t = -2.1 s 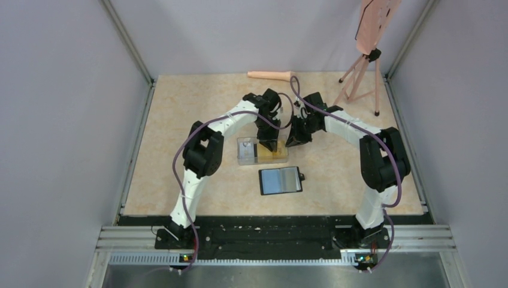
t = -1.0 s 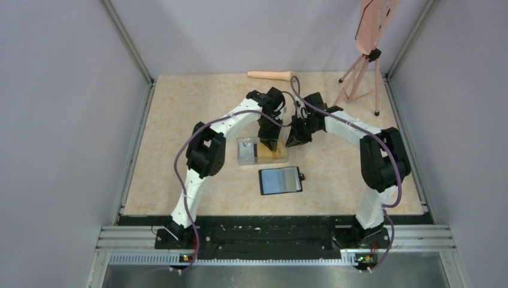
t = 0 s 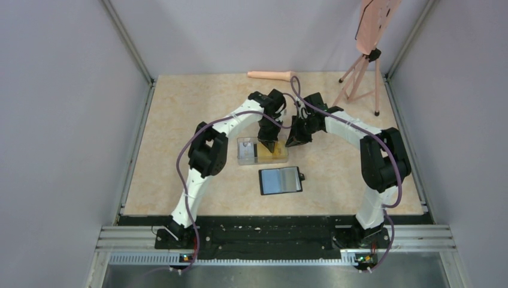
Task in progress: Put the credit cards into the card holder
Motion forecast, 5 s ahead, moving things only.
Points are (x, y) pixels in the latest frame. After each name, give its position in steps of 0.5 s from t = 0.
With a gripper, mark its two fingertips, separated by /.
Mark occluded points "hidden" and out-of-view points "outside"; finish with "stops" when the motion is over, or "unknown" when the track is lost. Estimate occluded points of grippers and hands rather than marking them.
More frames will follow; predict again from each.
robot's left gripper: (273, 152)/(273, 152) (273, 151)/(273, 152) (273, 150)/(273, 150) (280, 146)/(283, 146) (269, 146)/(275, 146) (263, 141)/(269, 139) (265, 142)/(270, 140) (266, 149)/(271, 147) (272, 149)/(272, 149) (275, 143)/(275, 143) (270, 148)/(274, 147)

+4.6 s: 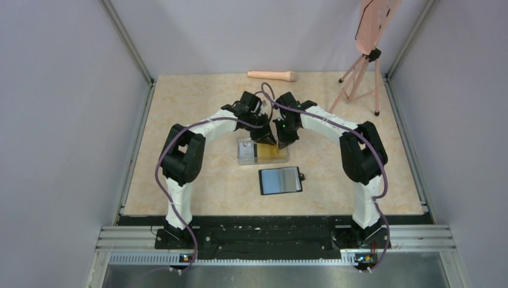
robot's right gripper: (280, 148)/(280, 148) (279, 148)/(280, 148) (280, 148)/(280, 148) (279, 149)/(279, 149) (276, 152)/(276, 152) (285, 141)/(285, 141) (290, 146)/(292, 146) (289, 148)/(289, 148) stops

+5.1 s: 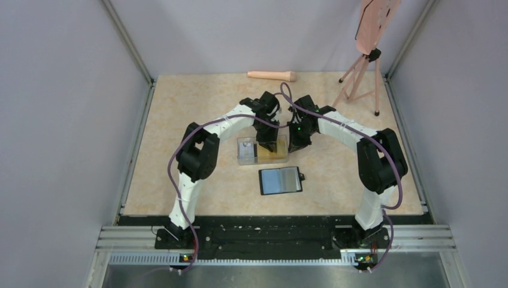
gold credit card: (271, 150) (271, 150) (271, 150) (271, 150) (271, 150) (271, 150) (271, 149) (274, 149) (275, 149) (273, 138) (269, 154)

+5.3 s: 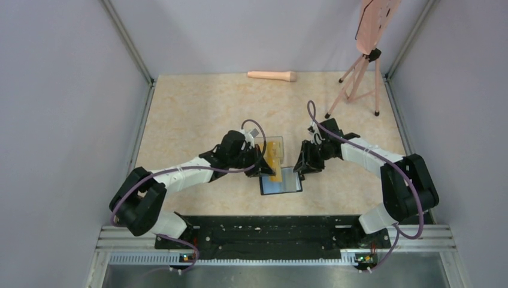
gold credit card: (275, 169) (275, 176) (278, 177) stops
robot's left gripper: (275, 173)/(275, 173) (274, 183)/(274, 183) (278, 180)/(278, 180) (281, 179)/(281, 179) (277, 180)/(277, 180) (279, 181)/(279, 181) (281, 182)/(281, 182) (284, 182)/(284, 182) (282, 181)/(282, 181) stops
robot's right gripper: (295, 170)/(301, 172) (298, 178)/(304, 180) stops

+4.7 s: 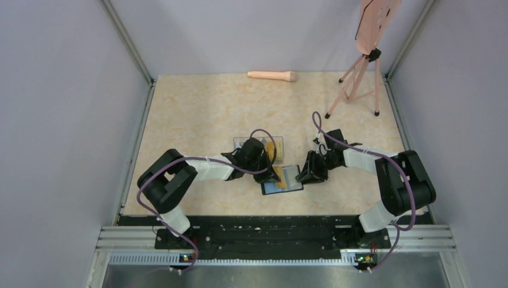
robot's left gripper: (279, 180)/(279, 180) (282, 179)/(282, 179) (283, 182)/(283, 182) (283, 182)/(283, 182) (279, 183)/(279, 183) (286, 182)/(286, 182) (282, 185)/(288, 183) (277, 187)/(284, 186) (276, 188)/(284, 187) (270, 187)/(280, 188) (278, 187)/(284, 187)

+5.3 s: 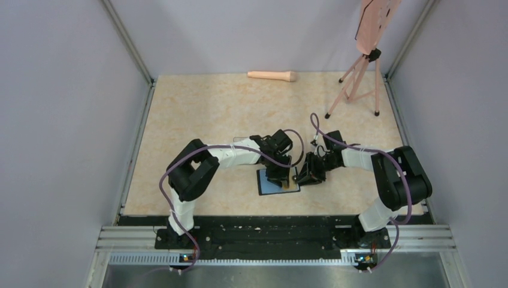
robot's left gripper: (283, 186)/(289, 186) (273, 179)/(286, 182) (259, 149)/(271, 147) (226, 144)/(234, 140) (237, 151)/(238, 151) (243, 155)/(243, 155) (234, 149)/(239, 147) (239, 154)/(239, 154) stops
robot's right gripper: (296, 182)/(300, 184) (298, 176)/(306, 180) (287, 144)/(295, 146) (254, 138)/(257, 138) (248, 148)/(251, 149) (250, 151)/(252, 151) (249, 148)/(253, 148) stops

